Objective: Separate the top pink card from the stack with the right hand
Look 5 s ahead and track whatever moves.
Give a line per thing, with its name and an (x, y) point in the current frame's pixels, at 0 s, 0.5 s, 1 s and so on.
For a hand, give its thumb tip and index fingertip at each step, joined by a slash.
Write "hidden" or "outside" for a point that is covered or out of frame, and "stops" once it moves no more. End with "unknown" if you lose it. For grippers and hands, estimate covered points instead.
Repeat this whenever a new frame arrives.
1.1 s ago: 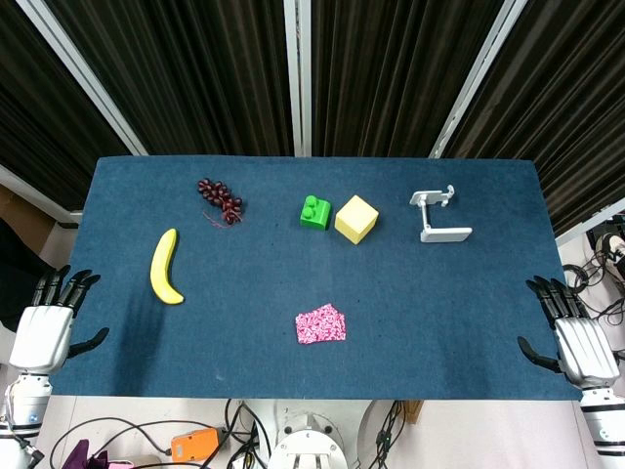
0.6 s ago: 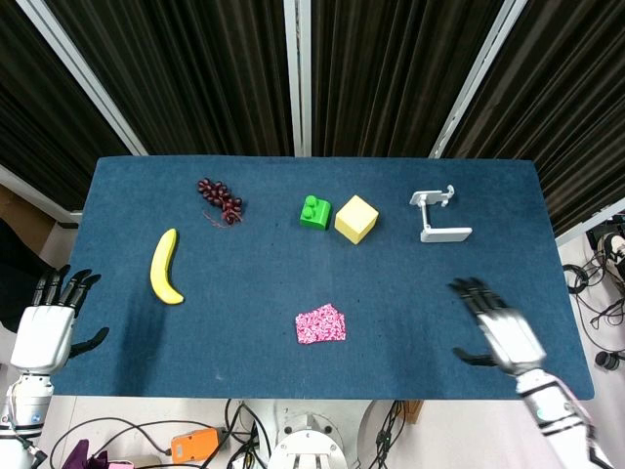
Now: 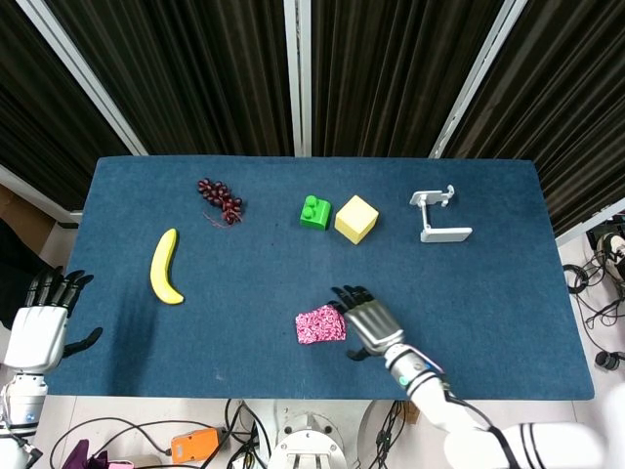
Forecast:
pink patterned card: (320, 323) (320, 323) (320, 324) (321, 322) (333, 305) (365, 284) stops
right robot hand: (349, 354)/(329, 303) (325, 349)/(308, 306) (326, 344)/(312, 305) (327, 339)/(316, 302) (339, 323)/(331, 286) (370, 303)/(364, 266) (374, 304)/(367, 268) (371, 307)/(360, 271) (339, 345)/(324, 302) (327, 344)/(315, 304) (326, 343)/(315, 305)

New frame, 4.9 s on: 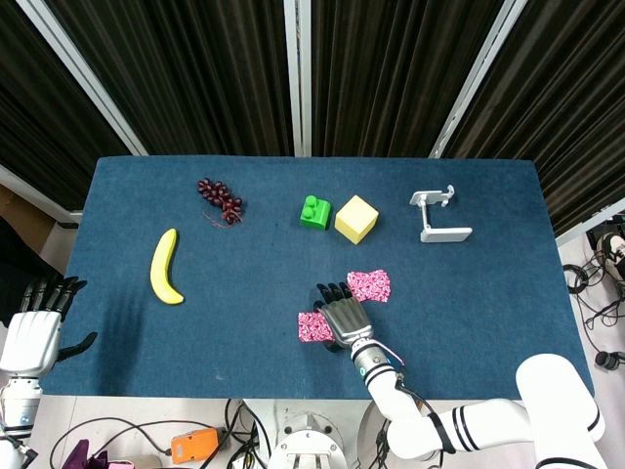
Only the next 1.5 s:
pink patterned card: (321, 326) (319, 328) (328, 321) (372, 322)
right robot hand: (326, 343)/(315, 305) (324, 344)/(313, 307) (333, 338)/(324, 301) (377, 340)/(368, 302)

